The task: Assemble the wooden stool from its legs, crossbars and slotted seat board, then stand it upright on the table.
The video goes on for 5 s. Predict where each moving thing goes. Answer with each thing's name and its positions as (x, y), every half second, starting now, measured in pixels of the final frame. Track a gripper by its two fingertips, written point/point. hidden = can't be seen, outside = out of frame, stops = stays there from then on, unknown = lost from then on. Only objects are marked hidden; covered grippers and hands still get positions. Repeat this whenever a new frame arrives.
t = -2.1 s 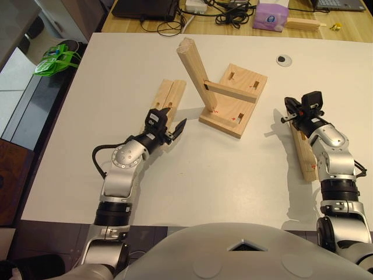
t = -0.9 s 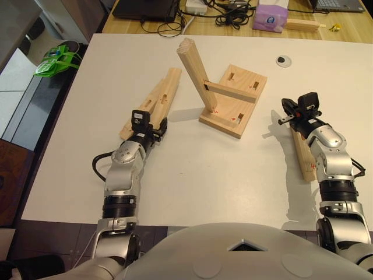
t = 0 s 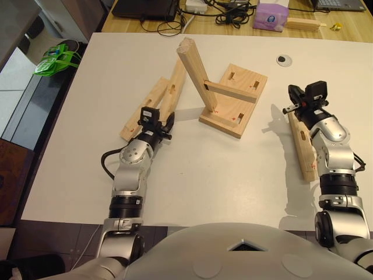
slotted wooden seat board: (234, 100) (234, 100) (234, 100) (234, 100) (234, 100) (234, 100) (234, 100) (235, 100) (239, 100) (244, 99) (247, 99)
wooden leg marked 1: (198, 76) (198, 76) (198, 76) (198, 76) (198, 76) (198, 76) (198, 76) (200, 77) (211, 81) (222, 84) (229, 86)
wooden crossbar with black tape: (231, 92) (231, 92) (231, 92) (231, 92) (231, 92) (231, 92) (231, 92) (233, 92) (245, 92) (256, 93) (263, 93)
wooden leg marked 2: (172, 92) (115, 3) hidden hidden hidden hidden hidden hidden hidden hidden (312, 84)
left gripper: (159, 110)/(174, 112) (102, 0)/(133, 0) (163, 0)/(204, 0) (175, 0)/(214, 0) (195, 0)/(232, 0) (189, 0)/(228, 0) (166, 6)/(211, 10) (143, 35)/(171, 54) (174, 67)/(199, 85) (206, 99)/(228, 117) (231, 117)/(248, 134)
right gripper: (289, 86)/(293, 85) (344, 0)/(358, 0) outside outside outside outside outside outside outside outside (341, 61)/(349, 64)

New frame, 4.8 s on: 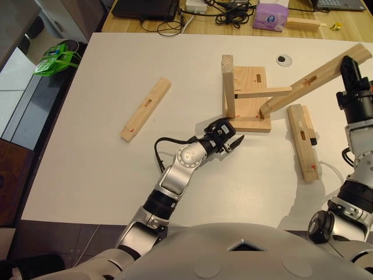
slotted wooden seat board: (247, 99) (247, 99) (247, 99) (248, 98) (250, 97) (251, 96) (251, 95) (251, 94) (251, 94) (252, 94) (254, 93)
wooden leg marked 1: (229, 86) (231, 87) (234, 87) (241, 87) (251, 86) (254, 86) (253, 82) (255, 84) (256, 87) (260, 86) (266, 84)
wooden crossbar with black tape: (263, 93) (264, 93) (267, 92) (272, 89) (279, 86) (281, 84) (280, 80) (281, 80) (281, 82) (284, 81) (289, 78)
wooden leg marked 2: (315, 80) (312, 84) (311, 79) (310, 78) (314, 78) (314, 75) (312, 71) (311, 69) (310, 69) (312, 67) (315, 64)
left gripper: (224, 118)/(245, 135) (234, 116)/(250, 133) (234, 115)/(249, 132) (233, 113)/(249, 130) (232, 109)/(248, 125) (235, 97)/(251, 114) (240, 81)/(256, 100) (245, 82)/(262, 102) (247, 87)/(265, 106) (248, 88)/(266, 107) (250, 90)/(266, 108)
right gripper: (345, 56)/(353, 60) (337, 60)/(348, 65) (332, 55)/(346, 63) (328, 56)/(343, 64) (332, 57)/(348, 65) (332, 54)/(348, 61) (329, 48)/(345, 55) (327, 45)/(343, 51) (326, 47)/(342, 52) (319, 55)/(335, 58) (313, 61)/(330, 62)

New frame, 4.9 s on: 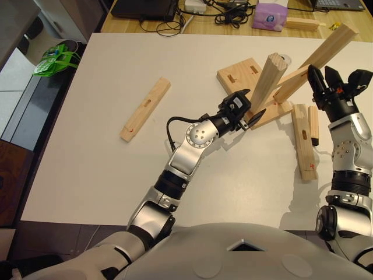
wooden leg marked 1: (266, 84) (266, 84) (266, 85) (265, 86) (265, 85) (266, 83) (264, 84) (263, 83) (262, 82) (262, 82) (259, 82)
left gripper: (250, 90)/(266, 108) (248, 90)/(264, 109) (247, 92)/(263, 110) (245, 93)/(261, 112) (244, 94)/(260, 113) (243, 96)/(259, 114) (243, 97)/(258, 116) (243, 98)/(258, 117) (233, 79)/(252, 98) (221, 55)/(245, 72) (220, 51)/(245, 68)
right gripper: (310, 65)/(326, 66) (330, 36)/(355, 37) (305, 55)/(320, 53) (279, 73)/(284, 70) (277, 67)/(282, 64) (291, 46)/(296, 44) (316, 32)/(321, 30) (304, 37)/(308, 35) (309, 1)/(314, 0) (300, 1)/(305, 0) outside

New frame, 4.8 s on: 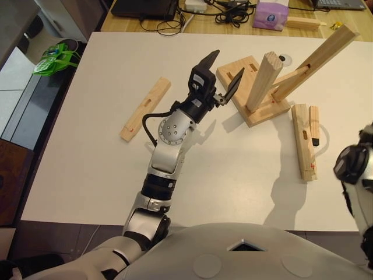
slotted wooden seat board: (253, 91) (250, 91) (248, 91) (249, 90) (249, 89) (249, 90) (248, 90) (263, 89) (272, 85) (260, 74) (256, 69)
wooden leg marked 1: (262, 82) (255, 81) (250, 80) (251, 80) (254, 81) (261, 82) (261, 82) (306, 62) (337, 48) (314, 53) (305, 55)
wooden crossbar with black tape: (286, 78) (280, 79) (276, 79) (277, 77) (279, 76) (283, 75) (283, 75) (302, 54) (316, 38) (308, 38) (305, 37)
wooden leg marked 2: (315, 63) (309, 66) (306, 66) (307, 64) (307, 62) (307, 60) (307, 60) (303, 40) (300, 25) (303, 25) (305, 24)
left gripper: (220, 50)/(244, 68) (221, 52)/(245, 69) (222, 53)/(246, 71) (223, 55)/(247, 73) (221, 60)/(246, 77) (219, 68)/(242, 83) (207, 85)/(228, 98) (209, 83)/(230, 96) (210, 81)/(232, 95) (211, 82)/(232, 96) (214, 82)/(235, 95)
right gripper: outside outside (332, 0)/(338, 0) outside outside (268, 130)/(269, 128) (231, 118)/(233, 116) (278, 98)/(280, 96) (306, 82)/(310, 80) (265, 83)/(268, 81) (255, 81)/(258, 79)

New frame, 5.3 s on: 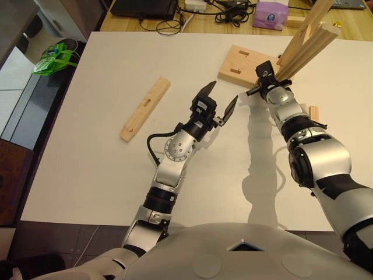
slotted wooden seat board: (256, 69) (254, 70) (253, 71) (256, 68) (258, 67) (264, 73) (277, 82) (290, 88) (303, 94) (303, 94) (296, 95)
wooden leg marked 1: (305, 54) (304, 55) (303, 55) (300, 55) (301, 55) (319, 55) (344, 59) (356, 66) (367, 72) (367, 72) (362, 70)
wooden crossbar with black tape: (306, 37) (303, 37) (301, 38) (303, 37) (306, 37) (313, 40) (325, 45) (339, 48) (354, 51) (354, 51) (345, 51)
wooden leg marked 2: (305, 24) (303, 25) (300, 26) (306, 25) (310, 25) (312, 26) (317, 28) (328, 29) (339, 31) (339, 31) (328, 31)
wooden leg marked 4: (304, 142) (304, 142) (304, 142) (304, 142) (307, 143) (311, 144) stops
wooden crossbar with black tape: (314, 125) hidden hidden hidden (317, 126) (321, 127) (321, 127) (323, 128) (325, 129) hidden hidden
right gripper: (261, 78)/(265, 76) (255, 87)/(257, 85) (248, 96)/(250, 93) (252, 88)/(255, 86) (260, 82)/(264, 80) (278, 78)/(281, 77) (288, 77)/(291, 76) (276, 79)/(279, 77) (263, 80)/(266, 79) (274, 82)/(277, 80) (266, 89)/(268, 87)

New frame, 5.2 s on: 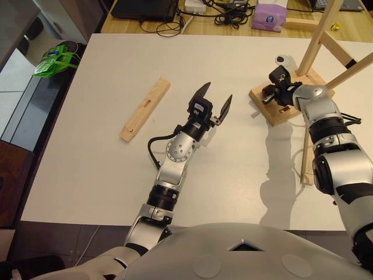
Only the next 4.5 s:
slotted wooden seat board: (292, 96) (277, 112) (267, 122) (266, 123) (266, 124) (266, 124) (266, 124) (266, 124) (259, 122) (254, 121)
wooden leg marked 1: (359, 68) (339, 67) (324, 64) (322, 65) (321, 65) (321, 65) (321, 65) (321, 65) (313, 66) (308, 66)
wooden crossbar with black tape: (339, 51) (314, 57) (291, 65) (289, 66) (288, 66) (288, 66) (288, 66) (288, 66) (282, 66) (277, 65)
wooden leg marked 2: (321, 32) (289, 41) (262, 52) (259, 54) (259, 55) (259, 55) (259, 55) (259, 55) (254, 53) (249, 51)
wooden leg marked 4: (312, 147) (312, 147) (312, 147) (312, 147) (312, 147) (312, 147) (312, 147) (312, 147) (294, 137) (281, 130)
wooden crossbar with black tape: hidden hidden hidden (325, 129) (325, 129) (325, 129) (325, 129) (325, 129) (315, 124) (309, 120)
left gripper: (210, 82)/(232, 94) (205, 77)/(227, 89) (204, 76)/(227, 88) (198, 70)/(222, 81) (138, 65)/(166, 69) (130, 81)/(158, 82) (134, 86)/(161, 87) (137, 86)/(163, 87) (141, 83)/(167, 85) (143, 82)/(170, 84)
right gripper: (262, 91)/(264, 89) (254, 118)/(255, 115) (250, 127)/(251, 124) (261, 76)/(262, 74) (301, 108)/(302, 105) (343, 146)/(353, 142) (341, 162)/(359, 152) (334, 167)/(354, 156) (306, 149)/(324, 139) (287, 137)/(304, 128)

